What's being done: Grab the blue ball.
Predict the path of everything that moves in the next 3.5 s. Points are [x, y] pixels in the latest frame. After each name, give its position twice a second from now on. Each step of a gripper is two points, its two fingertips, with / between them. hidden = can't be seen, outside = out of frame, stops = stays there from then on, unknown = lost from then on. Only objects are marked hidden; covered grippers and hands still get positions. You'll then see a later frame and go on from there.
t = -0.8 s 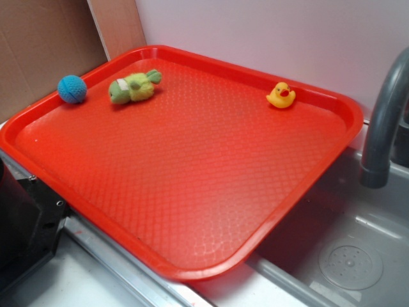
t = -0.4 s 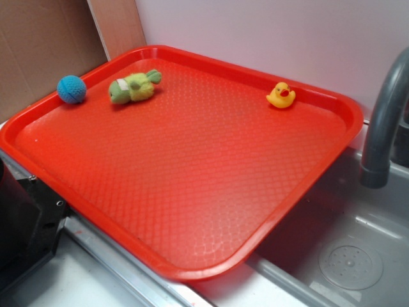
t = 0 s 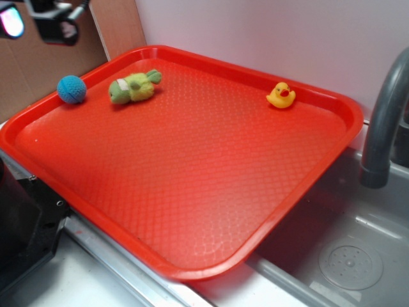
blue ball: [72, 90] [72, 90] [72, 90] [72, 90] [73, 88] [67, 74] [55, 53] [45, 36]
robot's right gripper: [15, 39]/[60, 45] [26, 61]/[75, 56] [26, 61]/[75, 56] [34, 91]/[79, 76] [52, 109]/[92, 94] [64, 107]/[88, 101] [49, 65]/[71, 63] [49, 52]/[70, 53]

